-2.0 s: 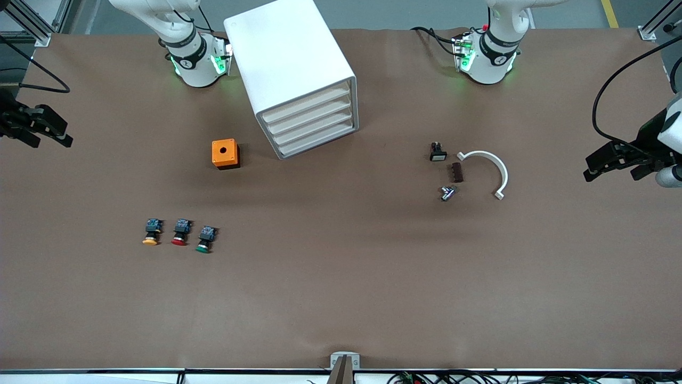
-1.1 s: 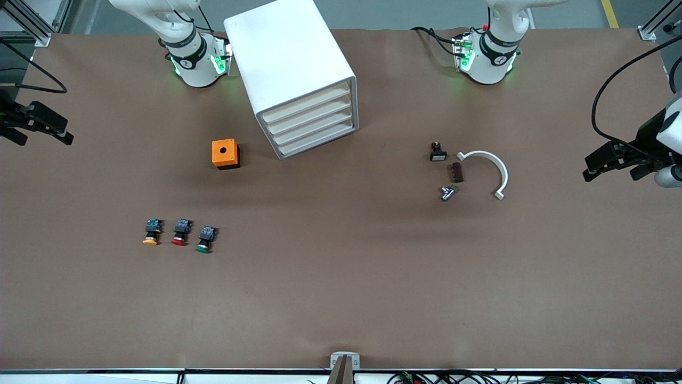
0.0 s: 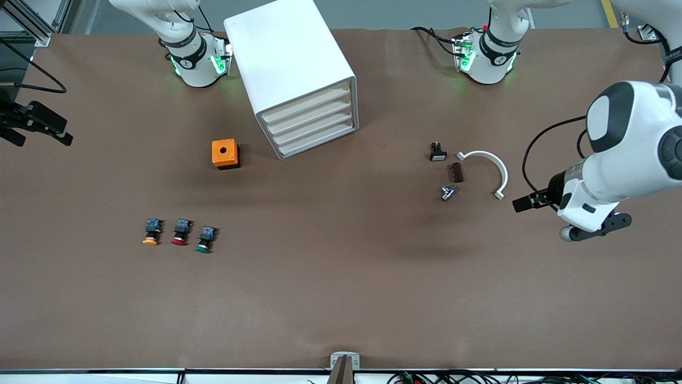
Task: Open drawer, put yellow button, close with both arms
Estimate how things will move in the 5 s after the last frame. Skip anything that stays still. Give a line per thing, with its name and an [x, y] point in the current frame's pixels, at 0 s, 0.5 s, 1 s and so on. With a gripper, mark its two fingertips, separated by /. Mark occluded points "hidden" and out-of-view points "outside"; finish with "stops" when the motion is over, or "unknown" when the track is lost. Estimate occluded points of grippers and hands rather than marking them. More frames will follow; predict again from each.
robot's left gripper: [516, 208]/[549, 197] [492, 213]/[520, 194] [468, 216]/[479, 183] [444, 209]/[443, 176] [415, 182]/[413, 153] [389, 169]/[387, 143] [359, 151]/[357, 128] [344, 137]/[343, 122] [334, 125]/[332, 110] [325, 111]/[323, 96] [317, 94]/[317, 89]

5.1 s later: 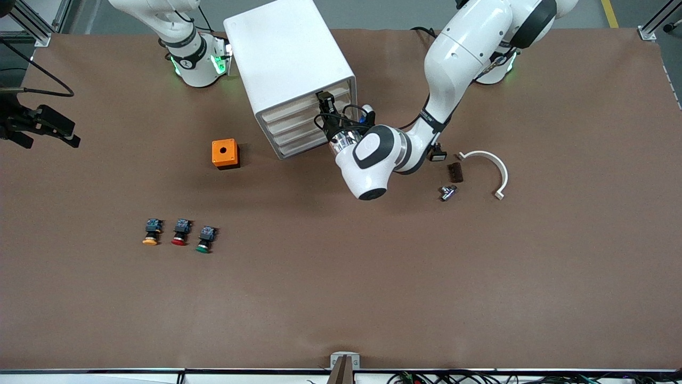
white top drawer: [294, 71] [296, 77] [309, 105] [317, 123] stops
robot's left gripper: [317, 93]/[317, 90] [320, 98]/[320, 96] [335, 127]/[335, 124] [346, 148]/[344, 141] [354, 172]/[357, 147] [358, 184]/[368, 155] [374, 210]/[387, 178] [382, 231]/[397, 202] [388, 235]/[407, 209] [395, 239]/[416, 215] [392, 237]/[415, 214]
robot's right gripper: [34, 145]/[77, 144] [37, 147]/[80, 147] [44, 157]/[84, 159] [65, 182]/[103, 184] [94, 211]/[127, 213] [104, 227]/[135, 228] [119, 234]/[148, 235] [130, 235]/[158, 237] [134, 231]/[161, 232] [145, 230]/[158, 231] [147, 229]/[159, 229]

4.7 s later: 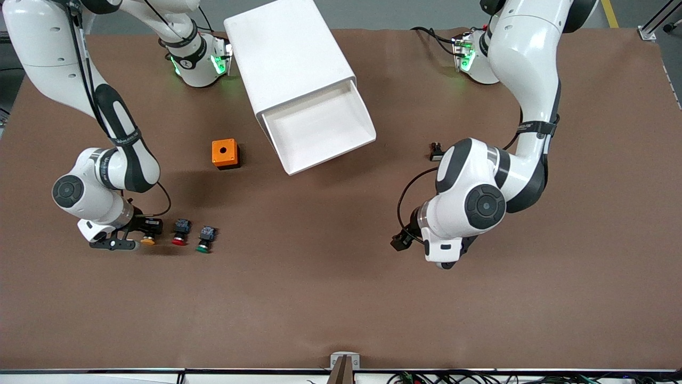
yellow push button: [151, 231] [151, 228] [160, 217] [187, 189] [227, 157] [274, 134] [306, 132] [317, 138] [320, 143] stops
robot's left gripper: [396, 239]/[417, 215] [389, 234]/[413, 212] [376, 219]/[402, 199] [362, 204]/[390, 186] [359, 200]/[388, 185] [356, 198]/[385, 184] [351, 194]/[381, 181] [346, 189]/[376, 176] [341, 185]/[371, 173] [341, 185]/[371, 173] [334, 182]/[365, 170]
robot's right gripper: [146, 230]/[158, 230] [148, 227]/[160, 228] [152, 219]/[165, 220] [184, 184]/[198, 188] [229, 149]/[241, 158] [278, 124]/[288, 134] [308, 126]/[316, 138] [325, 134]/[331, 146] [324, 136]/[331, 147] [321, 131]/[332, 153] [287, 139]/[305, 164]

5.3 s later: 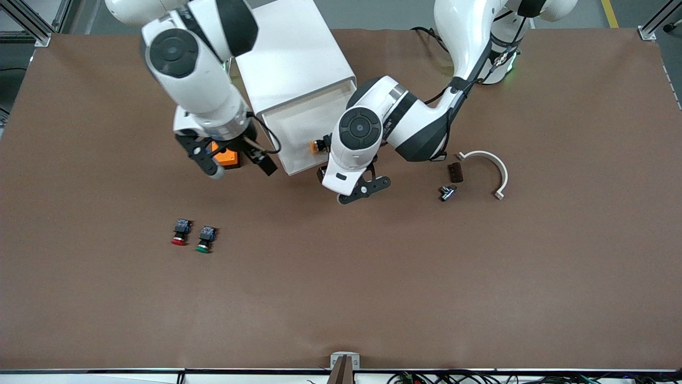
white top drawer: [318, 125] [315, 122] [309, 109] [303, 92] [298, 82] [295, 75] stops
yellow push button: [322, 145] [320, 143] [311, 130] [305, 114] [303, 105] stops
robot's left gripper: [330, 178]/[359, 166] [319, 166]/[347, 153] [309, 156]/[337, 142] [298, 141]/[325, 127] [292, 134]/[318, 118] [288, 127]/[313, 110] [288, 126]/[313, 109] [296, 137]/[322, 121] [324, 163]/[355, 153] [400, 172]/[434, 164] [485, 185]/[520, 178]
robot's right gripper: [249, 147]/[272, 171] [179, 163]/[209, 180] [105, 173]/[139, 182] [57, 170]/[93, 174] [36, 158]/[78, 162] [34, 147]/[76, 151] [37, 145]/[79, 148] [37, 145]/[79, 149] [35, 145]/[78, 149] stops

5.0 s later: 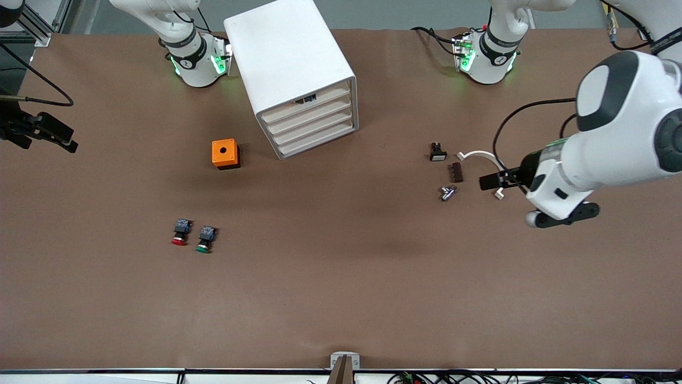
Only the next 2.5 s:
robot's left gripper: [483, 185]/[519, 178] [530, 184]/[566, 176] [565, 167]/[601, 160] [576, 161]/[614, 156] [582, 149]/[622, 145] [588, 143]/[629, 138]

